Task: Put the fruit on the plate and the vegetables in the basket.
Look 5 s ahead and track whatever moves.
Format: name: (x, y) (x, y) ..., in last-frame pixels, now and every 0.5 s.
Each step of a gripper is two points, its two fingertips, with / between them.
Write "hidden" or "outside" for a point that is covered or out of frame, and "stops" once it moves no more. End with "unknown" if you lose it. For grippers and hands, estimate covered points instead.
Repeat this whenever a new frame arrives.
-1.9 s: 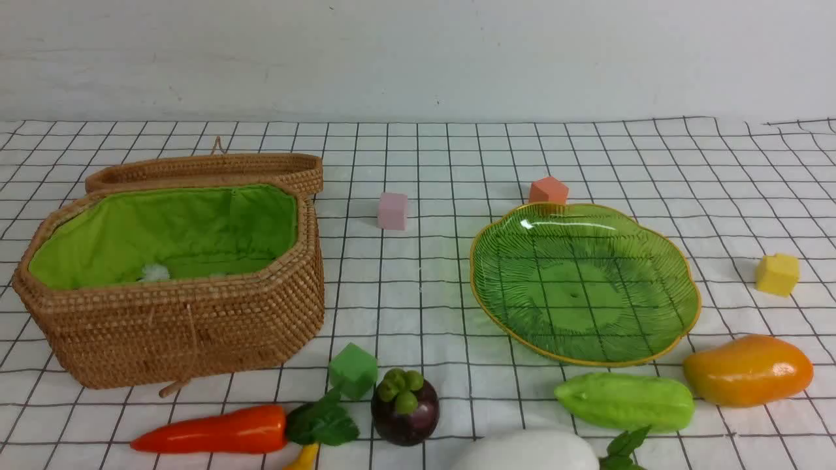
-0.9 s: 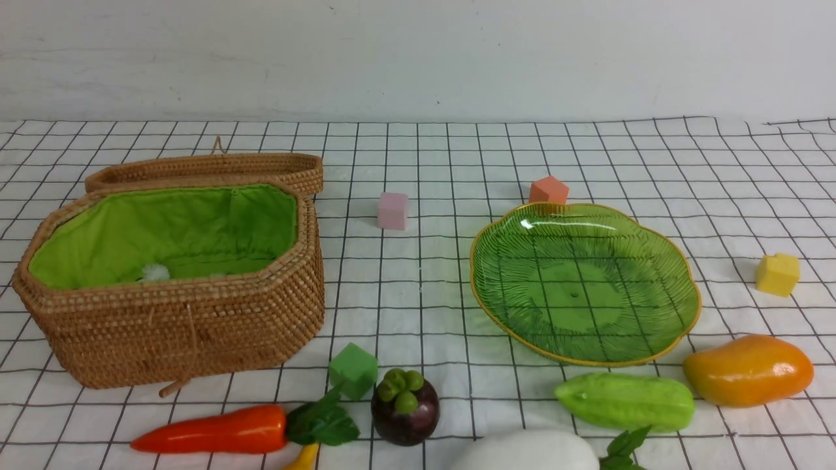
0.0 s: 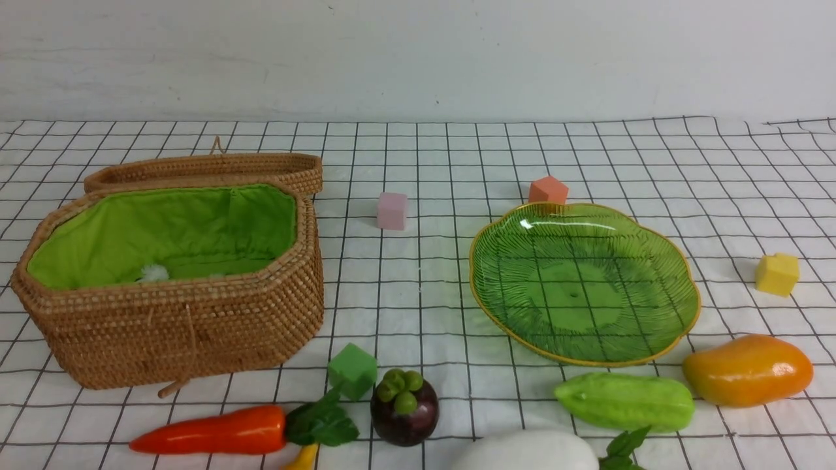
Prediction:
yellow banana: (300, 461) (300, 461) (300, 461) (300, 461) (299, 463) (296, 467) (246, 408) (428, 228) (577, 266) (564, 313) (569, 309)
robot's left gripper: outside outside outside (169, 452)/outside outside outside (288, 400)/(290, 445) (466, 238)/(466, 275) (598, 269)/(601, 303) (592, 274)/(604, 332) (407, 139)/(436, 197)

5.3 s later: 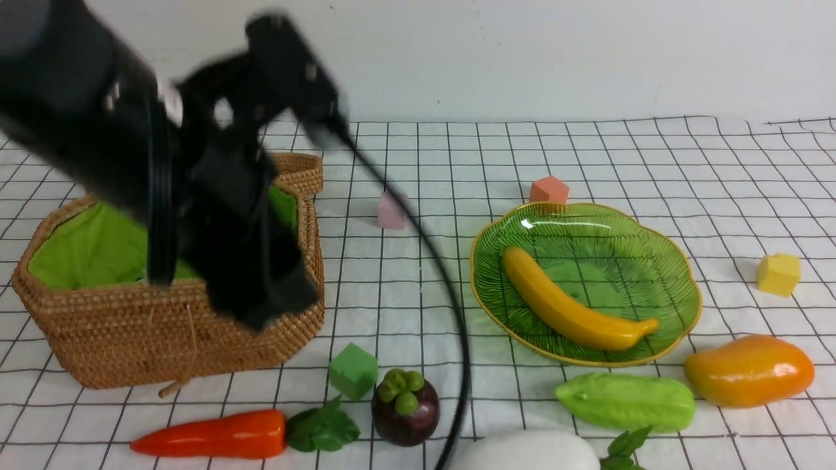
orange carrot with leaves: (246, 432) (246, 432) (239, 425) (171, 221) (180, 229) (199, 273) hidden hidden (216, 269) stops
purple mangosteen: (405, 409) (405, 409) (405, 409) (405, 409) (405, 409) (405, 409) (409, 410) (421, 409) (429, 375) (427, 355) (424, 357)
robot's left gripper: (278, 237)/(306, 289) (235, 404)/(256, 452) (244, 437)/outside (146, 165)/(165, 209) (160, 165)/(196, 225) (261, 193)/(321, 227) (388, 374)/(456, 388) (393, 401)/(457, 419) (418, 380)/(443, 388) (469, 274)/(473, 275) (392, 308)/(462, 333)

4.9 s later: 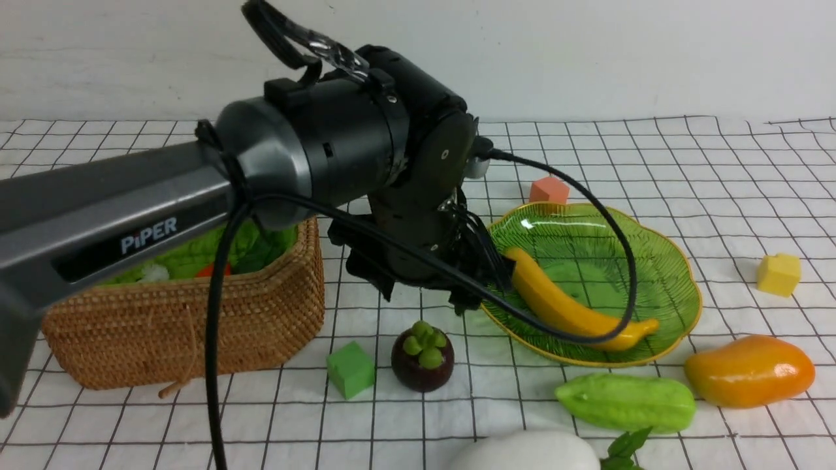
purple mangosteen: (423, 358) (426, 355) (473, 209) (508, 264) (543, 319) (543, 312) stops
robot's left gripper: (396, 285)/(459, 303) (404, 353)/(457, 377) (442, 205)/(503, 216) (467, 261)/(532, 271) (433, 216)/(486, 233) (36, 176)/(36, 176) outside outside outside outside outside

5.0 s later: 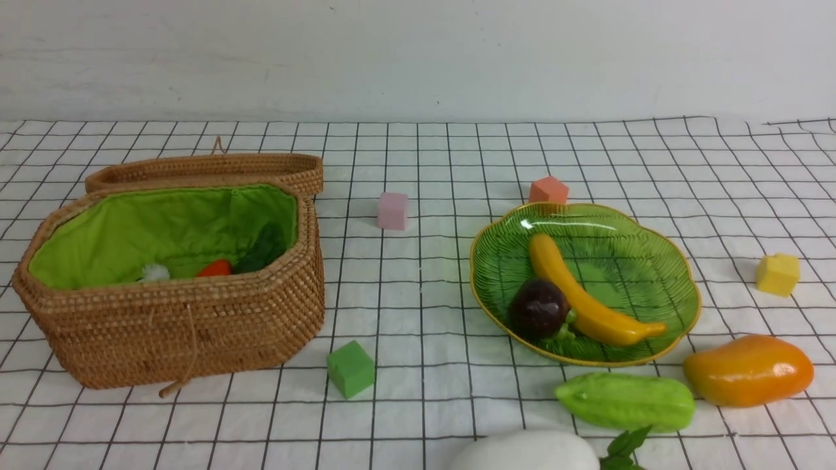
orange mango: (748, 371) (748, 371) (748, 371) (748, 371) (748, 371) (748, 371) (748, 371) (748, 371) (732, 350) (683, 286) (635, 223)
robot's right gripper: outside outside outside outside outside/(815, 468) outside outside (832, 316)/outside (754, 310)/(809, 375) (746, 340)/(796, 392) (630, 154)/(687, 170)

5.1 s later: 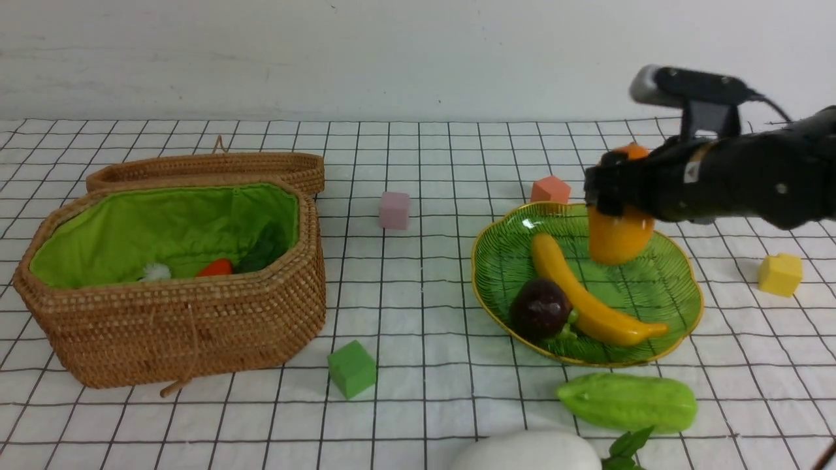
orange mango: (622, 206) (615, 253) (614, 275) (614, 278) (614, 278) (614, 278) (614, 278) (614, 278) (614, 278) hidden (614, 278)
light green gourd: (626, 401) (626, 401) (626, 401) (625, 392) (544, 303) (183, 119) (141, 175) hidden hidden hidden hidden
white radish with leaves: (536, 456) (536, 456) (536, 456) (535, 457) (530, 463) (530, 461) (530, 461) (530, 461) (529, 461) (519, 460) (441, 387)
robot's right gripper: (594, 191)/(650, 196) (601, 236)/(666, 235) (673, 404)/(707, 356) (639, 433)/(656, 388) (626, 343)/(638, 303) (190, 168)/(220, 126) (158, 213)/(190, 175) (267, 144)/(308, 86) (528, 374)/(552, 307) outside (426, 428)/(450, 379)

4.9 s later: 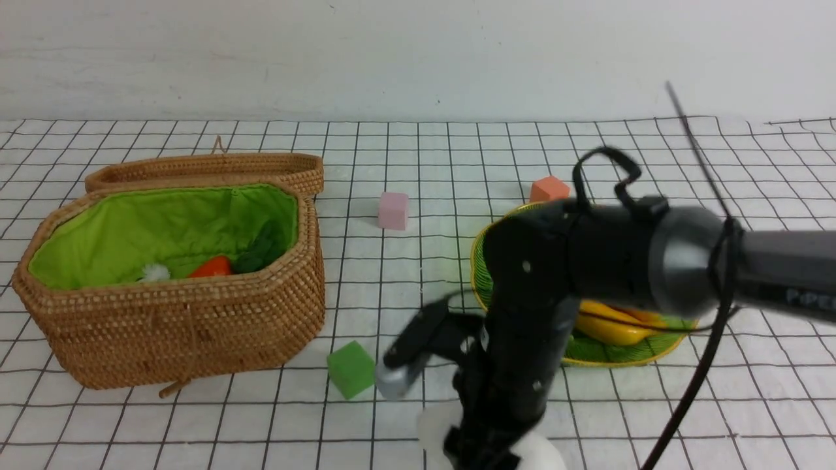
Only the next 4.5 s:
white radish with leaves: (494, 448) (229, 144) (172, 225) (171, 260) stops
robot's right gripper: outside/(501, 457) (146, 83)/(198, 48) (148, 208)/(204, 165) (446, 80)/(460, 73) (734, 224)/(734, 224) (742, 294)/(742, 294) outside outside stops

